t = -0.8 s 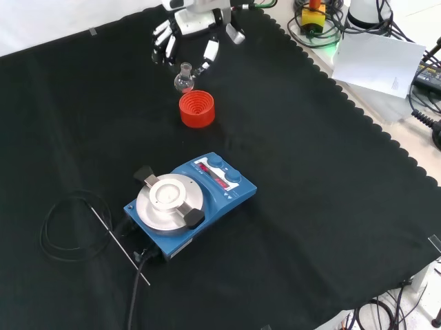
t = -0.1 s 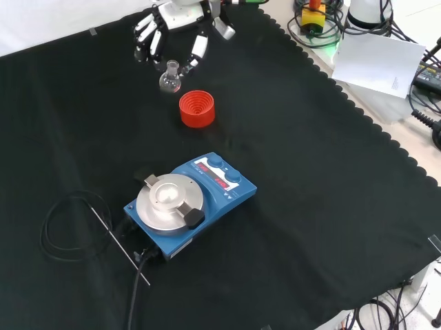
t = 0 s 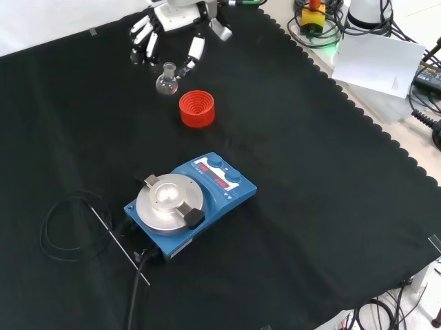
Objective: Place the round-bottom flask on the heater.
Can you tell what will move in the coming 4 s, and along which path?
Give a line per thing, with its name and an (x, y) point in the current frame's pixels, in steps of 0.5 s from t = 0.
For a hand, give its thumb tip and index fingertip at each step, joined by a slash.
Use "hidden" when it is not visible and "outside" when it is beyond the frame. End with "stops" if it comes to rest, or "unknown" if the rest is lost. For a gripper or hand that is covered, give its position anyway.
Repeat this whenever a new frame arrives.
clear round-bottom flask: (167, 80) (150, 105) (154, 135) (159, 161) (162, 173) (165, 181) (166, 186) stops
five-fingered robot hand: (177, 76)/(158, 69) (161, 101)/(141, 95) (165, 129)/(144, 126) (170, 154)/(148, 154) (175, 166)/(153, 167) (178, 172)/(155, 175) (180, 175)/(153, 180) (181, 174)/(145, 182) (183, 174)/(138, 184)

